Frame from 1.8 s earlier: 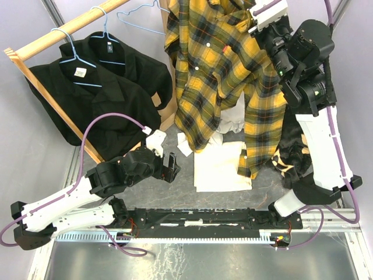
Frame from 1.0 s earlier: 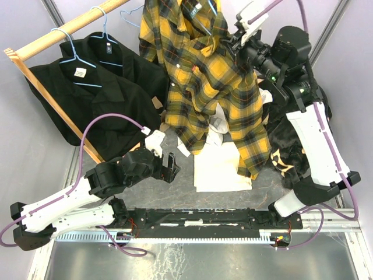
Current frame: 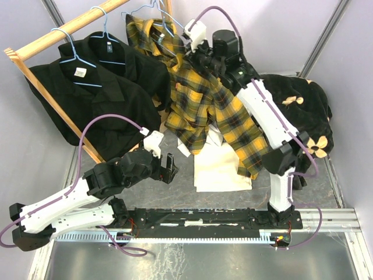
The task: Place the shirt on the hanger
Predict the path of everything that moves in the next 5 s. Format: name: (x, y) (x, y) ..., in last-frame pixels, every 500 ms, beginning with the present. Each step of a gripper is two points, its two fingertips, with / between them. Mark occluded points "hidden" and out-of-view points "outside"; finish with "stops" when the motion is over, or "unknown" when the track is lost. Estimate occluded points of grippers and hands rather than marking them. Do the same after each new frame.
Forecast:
yellow plaid shirt on blue hanger: (197, 98) (186, 97) (186, 96) (192, 96) (194, 100) (194, 103) stops
black shirt with white label: (96, 105) (96, 105) (96, 105) (96, 105) (96, 105) (96, 105) (96, 105) (94, 104) (90, 103) stops
bare blue wire hanger: (156, 20) (163, 21) (164, 21) (160, 21) (159, 23) stops
robot's left gripper: (160, 160)/(178, 168) (159, 162)/(177, 170) (132, 155)/(151, 153) (128, 144)/(148, 142) (109, 130)/(132, 123) (93, 143)/(115, 131) (72, 150)/(90, 135) (59, 150)/(76, 133) (56, 146)/(70, 131) (67, 132)/(69, 130) (75, 125)/(75, 125)
robot's right gripper: (184, 56)/(184, 56) (166, 49)/(166, 49) (165, 54)/(165, 54) (179, 56)/(179, 56) (182, 65)/(182, 65) (182, 70)/(182, 70) (180, 71)/(180, 71) (180, 72)/(180, 72) (178, 72)/(178, 72) (178, 71)/(178, 71) (180, 69)/(180, 69)

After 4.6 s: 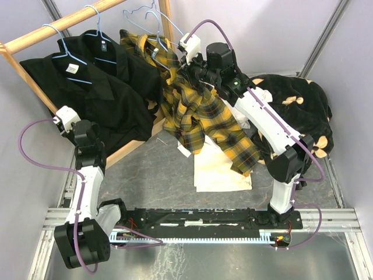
yellow plaid shirt on blue hanger: (193, 104) (194, 103) (195, 103) (195, 103) (195, 102) (195, 101) (195, 102) (197, 102) (200, 101) (202, 100) (204, 101)
wooden clothes rack: (90, 73) (90, 73) (90, 73) (90, 73) (90, 73) (90, 73) (91, 73) (93, 73) (95, 72) (98, 72) (102, 74)
black shirt with white label: (89, 102) (89, 102) (89, 102) (89, 102) (89, 102) (89, 102) (90, 102) (93, 102) (95, 101) (98, 100) (101, 103)
black shirt with dark label: (116, 75) (116, 75) (116, 75) (116, 75) (116, 75) (116, 75) (117, 75) (119, 75) (121, 74) (124, 73) (128, 75)
bare blue wire hanger: (158, 24) (157, 23) (158, 23) (159, 23) (158, 23) (158, 23) (158, 23) (160, 22) (162, 22) (164, 23) (166, 24)
robot's left gripper: (69, 129)/(69, 129) (80, 123)/(80, 123) (93, 120)/(94, 120) (59, 148)/(76, 131) (54, 141)/(69, 125) (59, 127)/(65, 121) (63, 125)/(67, 122) (70, 124)/(74, 122) (73, 123)/(77, 120) (76, 120)/(80, 118) (82, 125)/(86, 124)
robot's right gripper: (178, 71)/(178, 71) (182, 69)/(182, 69) (188, 70)/(188, 70) (189, 70)/(189, 70) (188, 70)/(188, 70) (188, 68)/(188, 68) (189, 68)/(189, 68) (192, 70)/(192, 70) (203, 70)/(203, 70) (208, 71)/(208, 71) (208, 72)/(208, 72)

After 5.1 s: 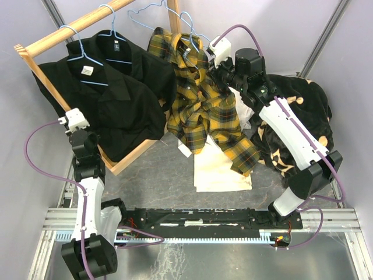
yellow plaid shirt on blue hanger: (204, 101) (205, 101) (206, 101) (206, 101) (208, 102) (209, 102) (210, 103) (210, 104) (212, 106) (215, 110) (218, 113)
wooden clothes rack: (103, 75) (107, 75) (109, 75) (111, 76) (111, 76) (111, 76) (111, 76) (111, 76) (114, 79) (120, 84) (127, 87)
black shirt with white label: (102, 103) (106, 103) (108, 104) (109, 105) (109, 105) (109, 105) (109, 105) (109, 105) (111, 108) (115, 113) (119, 116)
black shirt with dark label: (128, 75) (132, 75) (134, 76) (135, 77) (135, 77) (135, 77) (135, 77) (135, 77) (139, 80) (145, 87) (152, 93)
bare blue wire hanger: (167, 24) (170, 24) (170, 25) (171, 25) (171, 25) (172, 24) (172, 24) (172, 24) (175, 27) (185, 34) (206, 45)
folded cream cloth: (223, 166) (223, 166) (223, 166) (223, 166) (223, 166) (223, 166) (223, 166) (223, 166) (224, 169) (227, 173) (234, 180)
robot's left gripper: (82, 126)/(86, 124) (87, 125)/(91, 124) (87, 128)/(96, 126) (73, 140)/(93, 128) (113, 138)/(133, 141) (136, 138)/(152, 144) (149, 143)/(161, 148) (150, 136)/(160, 142) (159, 143)/(161, 145) (164, 154)/(165, 156) (160, 145)/(167, 157)
robot's right gripper: (208, 72)/(208, 72) (208, 72)/(208, 72) (207, 72)/(207, 72) (207, 73)/(207, 73) (207, 73)/(207, 73) (218, 79)/(218, 79) (223, 85)/(223, 85) (222, 86)/(222, 86) (222, 86)/(222, 86) (234, 91)/(234, 91) (228, 88)/(228, 88)

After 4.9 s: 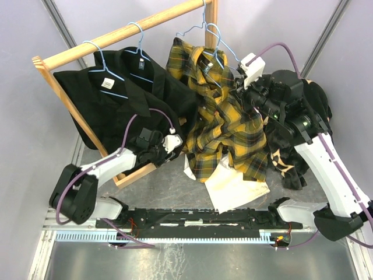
yellow plaid shirt on blue hanger: (218, 114) (217, 108) (214, 108) (212, 110) (210, 112) (209, 112) (202, 111) (197, 105) (193, 99) (192, 96) (190, 94)
black shirt with dark label: (152, 93) (154, 93) (154, 93) (154, 93) (154, 93) (154, 93) (154, 93) (145, 93) (135, 92) stops
robot's left gripper: (161, 153)/(166, 161) (149, 135)/(165, 146) (141, 140)/(159, 148) (139, 141)/(158, 148) (135, 141)/(154, 147) (129, 141)/(150, 144) (129, 143)/(150, 145) stops
robot's right gripper: (231, 90)/(231, 90) (216, 73)/(216, 73) (202, 67)/(202, 67) (196, 73)/(196, 73) (202, 80)/(211, 74) (236, 128)/(254, 119) (218, 145)/(232, 139) (181, 118)/(193, 113) (167, 100)/(178, 97) (194, 120)/(208, 114) (205, 153)/(221, 145)

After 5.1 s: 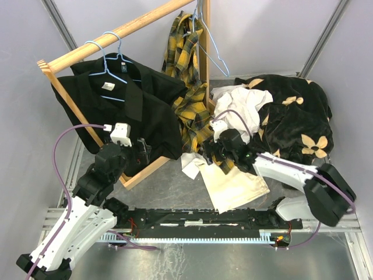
yellow plaid shirt on blue hanger: (190, 93) (189, 91) (186, 85) (183, 80) (185, 82) (185, 81) (185, 80) stops
robot's right gripper: (204, 155)/(219, 147) (205, 137)/(212, 134) (187, 117)/(187, 117) (159, 110)/(160, 110) (178, 123)/(188, 122) (187, 140)/(200, 132) (179, 149)/(187, 142) (168, 129)/(168, 129) (178, 135)/(181, 134) (206, 132)/(221, 127) (195, 79)/(212, 74)

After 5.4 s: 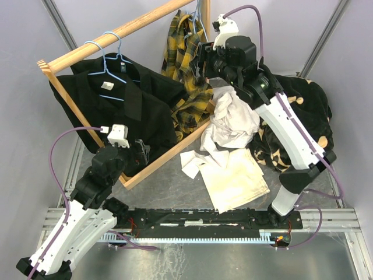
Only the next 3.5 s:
yellow plaid shirt on blue hanger: (185, 77) (185, 78) (181, 82) (175, 88) (174, 92) stops
robot's left gripper: (128, 144)/(148, 146) (128, 144)/(148, 146) (124, 141)/(144, 143) (125, 142)/(145, 145) (120, 143)/(141, 144) (117, 142)/(139, 142) (116, 144)/(138, 142) (110, 145)/(131, 144)
robot's right gripper: (190, 63)/(205, 61) (190, 65)/(199, 63) (193, 71)/(193, 71) (182, 78)/(182, 78) (173, 80)/(176, 74) (205, 92)/(218, 79) (235, 144)/(256, 140) (252, 156)/(274, 152)

